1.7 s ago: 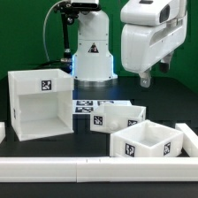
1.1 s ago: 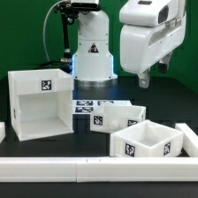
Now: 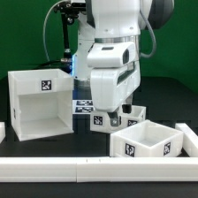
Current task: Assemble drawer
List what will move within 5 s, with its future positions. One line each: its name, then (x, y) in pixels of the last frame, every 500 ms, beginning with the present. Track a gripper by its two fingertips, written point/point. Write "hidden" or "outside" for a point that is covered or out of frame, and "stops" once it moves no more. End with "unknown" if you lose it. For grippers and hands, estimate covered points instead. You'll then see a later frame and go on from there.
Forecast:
smaller white drawer with knob: (118, 119) (117, 118) (118, 115) (121, 110) (125, 105) (128, 102) (127, 106) (126, 110) stops
gripper: (118, 123)/(126, 112) (118, 125)/(123, 118) (117, 119)/(118, 119) (109, 106)/(111, 106) (118, 104)/(119, 104) (122, 103)/(123, 103) (119, 105)/(120, 105) (116, 105)/(134, 102) (125, 104)/(152, 97) (128, 106)/(155, 99) (157, 119)/(180, 110)

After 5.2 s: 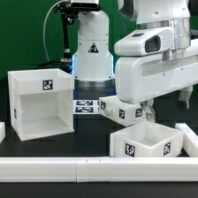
larger white drawer with knob: (147, 143) (144, 143) (142, 140) (145, 121) (154, 106) (164, 100) (179, 98) (182, 105) (179, 113) (178, 115) (178, 115)
gripper: (156, 120)/(179, 111) (142, 134)/(161, 124) (149, 130)/(154, 127) (153, 95)/(154, 95) (159, 94)/(160, 94) (175, 86)/(176, 86) (191, 86)/(192, 85) (189, 88)/(190, 88) (186, 102)/(186, 102) (177, 100)/(186, 97) (159, 73)/(177, 69)

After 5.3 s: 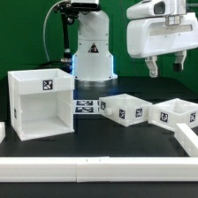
large white drawer housing: (41, 104) (41, 104) (41, 104) (41, 104) (41, 104) (39, 104) (37, 104) (42, 105) (55, 109) (68, 112) (82, 112)
gripper: (158, 75)/(176, 71) (124, 59)/(149, 56) (122, 60)/(147, 57) (74, 61)/(102, 58) (54, 72)/(84, 67) (54, 78)/(72, 75) (62, 77)/(64, 76) (71, 73)/(73, 73) (75, 76)/(77, 76) (97, 76)/(99, 76) (103, 78)/(105, 78)

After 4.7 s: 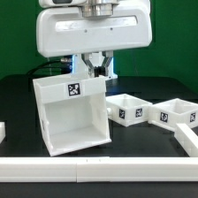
large white drawer housing: (72, 112) (88, 112) (104, 113) (122, 114) (145, 116) (157, 117) (166, 123) (169, 127) (170, 129) stops
gripper: (97, 77)/(99, 76) (114, 78)/(116, 78) (121, 79)/(123, 79) (133, 82)/(135, 82) (141, 83)/(142, 84) (155, 85)/(155, 85) (164, 92)/(164, 92) (168, 100)/(169, 100) (167, 103)/(167, 104) (167, 104)/(168, 104) (158, 73)/(174, 76)

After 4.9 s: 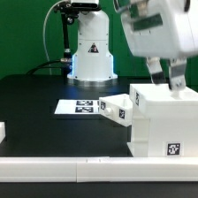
smaller white drawer with knob: (126, 110) (126, 110) (126, 110) (126, 110) (126, 110) (126, 110) (126, 110) (126, 110) (126, 110) (125, 109) (121, 108)
gripper: (161, 84)/(175, 88) (155, 59)/(172, 60) (164, 58)/(189, 59) (165, 61)/(196, 60) (170, 79)/outside (171, 82)/outside (174, 93)/outside (178, 103)/(196, 98) (177, 115)/(196, 110) (181, 114)/(191, 111) (187, 101)/(188, 101)

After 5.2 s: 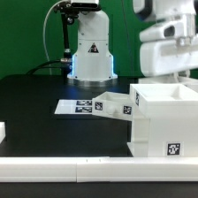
larger white drawer with knob: (170, 92) (121, 97) (112, 104) (72, 131) (74, 133) (76, 132) (94, 131) (104, 135) (114, 138) (119, 143) (118, 145)
gripper: (181, 91)/(182, 91) (134, 96)/(136, 96) (121, 99)/(122, 99) (83, 123)/(84, 122) (82, 125)/(82, 124) (82, 125)/(83, 124) (92, 126)/(93, 125) (98, 131)/(98, 130) (104, 134)/(104, 134) (110, 137)/(110, 137) (110, 139)/(109, 138)

